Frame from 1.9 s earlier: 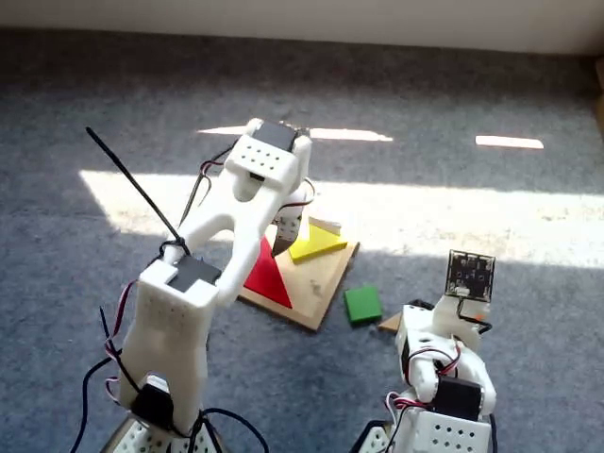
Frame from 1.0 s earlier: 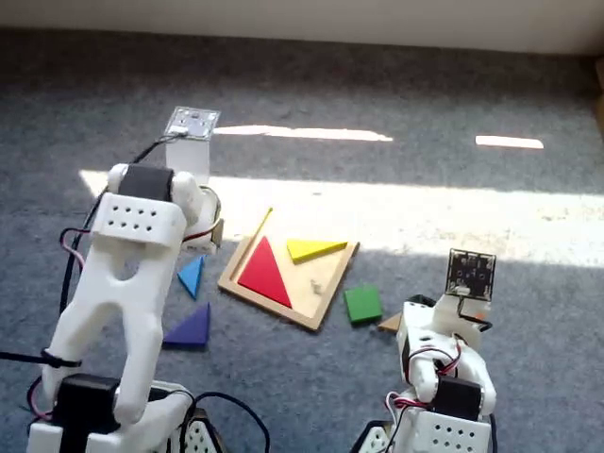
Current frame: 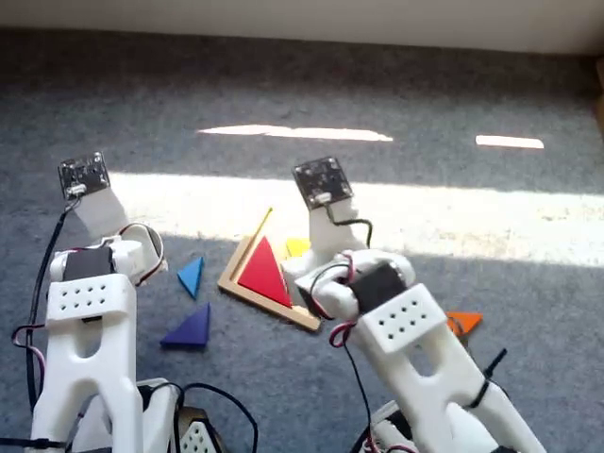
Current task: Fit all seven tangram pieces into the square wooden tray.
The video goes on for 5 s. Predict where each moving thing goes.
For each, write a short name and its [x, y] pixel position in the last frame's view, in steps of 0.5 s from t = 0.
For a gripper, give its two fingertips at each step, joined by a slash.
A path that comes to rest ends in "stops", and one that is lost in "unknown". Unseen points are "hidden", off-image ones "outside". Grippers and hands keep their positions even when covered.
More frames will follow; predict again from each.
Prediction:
red large triangle: [265, 275] [265, 275] [262, 274] [261, 274] [273, 278] [285, 281] [293, 286] [297, 286] stops
right gripper: [300, 280]/[311, 273] [260, 272]/[271, 265] [250, 271]/[260, 263] [249, 270]/[260, 263] [257, 268]/[268, 260] [267, 265]/[277, 258] [282, 256]/[292, 249] [324, 255]/[335, 249] [317, 260]/[328, 253] [296, 266]/[307, 258] [305, 264]/[315, 257]

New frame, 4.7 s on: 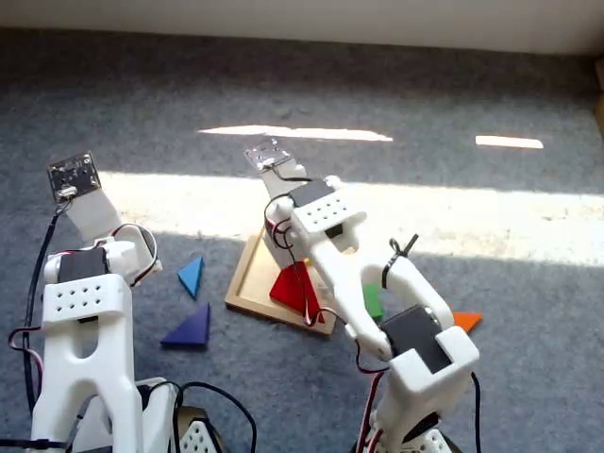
red large triangle: [297, 286] [303, 286] [304, 286] [309, 286] [320, 280] [322, 278] stops
right gripper: [288, 268]/[298, 260] [316, 261]/[327, 254] [303, 269]/[313, 261] [290, 300]/[301, 292] [307, 296]/[317, 288] [321, 275]/[331, 267] [332, 285]/[343, 277] [350, 271]/[361, 263] [356, 284]/[372, 273] [352, 319]/[379, 287] [349, 331]/[376, 293]

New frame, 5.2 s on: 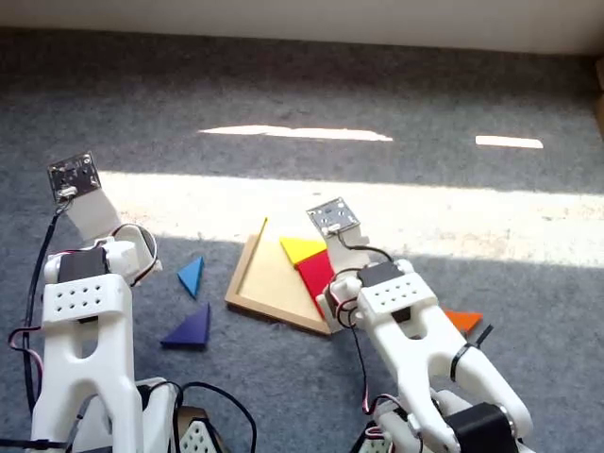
red large triangle: [323, 275] [322, 275] [322, 275] [322, 275] [322, 275] [322, 275] [322, 275] [324, 273] [331, 271] stops
yellow large triangle: [303, 243] [303, 243] [303, 243] [303, 243] hidden hidden [303, 243] [306, 241] [313, 240] hidden [316, 239]
square wooden tray: [293, 274] [293, 274] [293, 274] [293, 274] [293, 274] [293, 274] [293, 274] [296, 272] [303, 269] stops
green square: hidden hidden [363, 305] hidden [281, 264] [279, 266] [277, 272] hidden [290, 261] stops
right gripper: [348, 328]/[376, 293] [352, 325]/[373, 291] [346, 317]/[362, 285] [299, 292]/[318, 263] [269, 280]/[290, 251] [263, 282]/[289, 251] [254, 289]/[285, 259] [254, 293]/[275, 269] [257, 281]/[271, 265] [290, 269]/[303, 258] [366, 288]/[383, 276]

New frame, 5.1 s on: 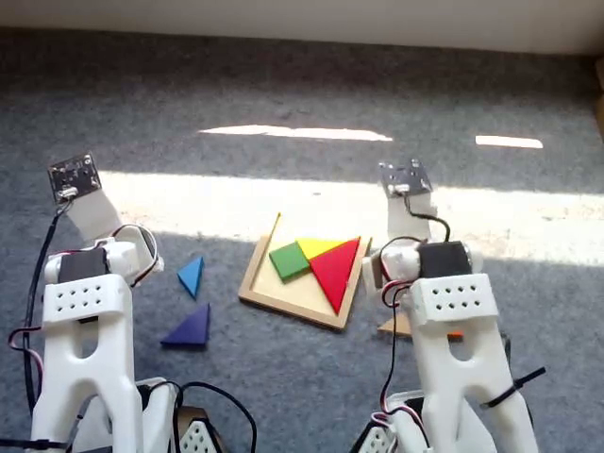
tan small triangle: [400, 325] hidden hidden [406, 338] [402, 341] hidden hidden hidden hidden hidden hidden
orange parallelogram: [457, 323] hidden hidden hidden hidden [433, 301] [433, 301] [433, 301] [433, 301] hidden hidden
right gripper: [382, 293]/[400, 280] [389, 337]/[410, 308] [385, 347]/[414, 310] [390, 343]/[420, 310] [384, 345]/[417, 313] [382, 357]/[410, 323] [383, 364]/[405, 330] [383, 364]/[403, 333] [384, 367]/[402, 339] [383, 353]/[399, 329] [378, 327]/[394, 307]

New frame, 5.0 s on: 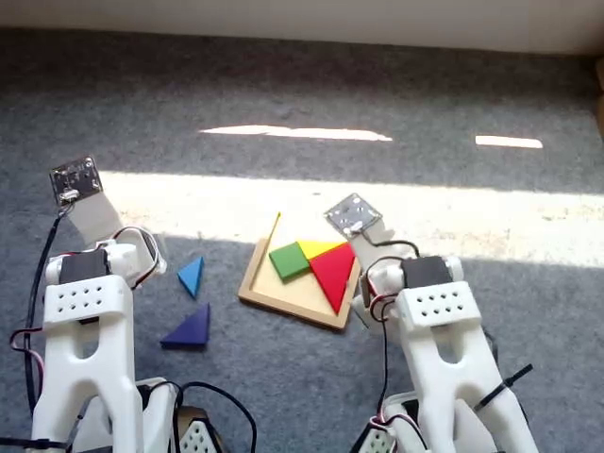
right gripper: [378, 327]/[394, 307] [330, 292]/[349, 281] [306, 282]/[327, 278] [301, 277]/[321, 271] [296, 272]/[316, 263] [292, 267]/[311, 256] [297, 268]/[309, 249] [301, 267]/[310, 244] [303, 260]/[314, 239] [301, 250]/[312, 232] [296, 252]/[309, 233]

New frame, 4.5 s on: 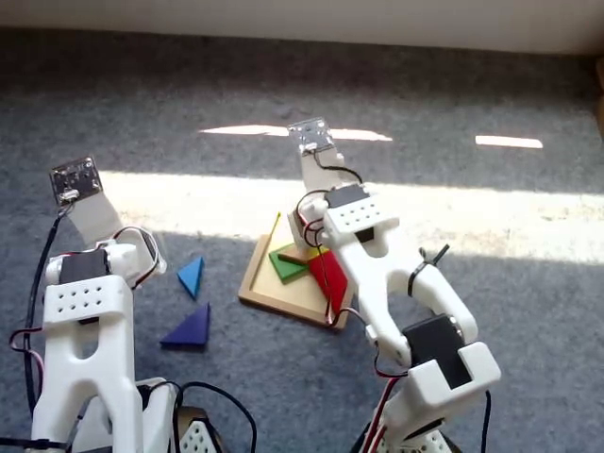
green square: [290, 261] [290, 261] [290, 261] [290, 261] [290, 261] [290, 261] [291, 267] [292, 275] [292, 275] [291, 274] [288, 262]
tan small triangle: [298, 252] [294, 249] [291, 247] [287, 244] [287, 244] [286, 244] [284, 247] [282, 253] [282, 253] hidden hidden
right gripper: [301, 250]/[312, 232] [296, 252]/[309, 233] [291, 253]/[306, 233] [286, 255]/[303, 234] [289, 256]/[303, 235] [291, 257]/[303, 237] [289, 260]/[301, 241] [285, 261]/[297, 244] [288, 266]/[301, 251] [295, 290]/[307, 277] [292, 267]/[303, 255]

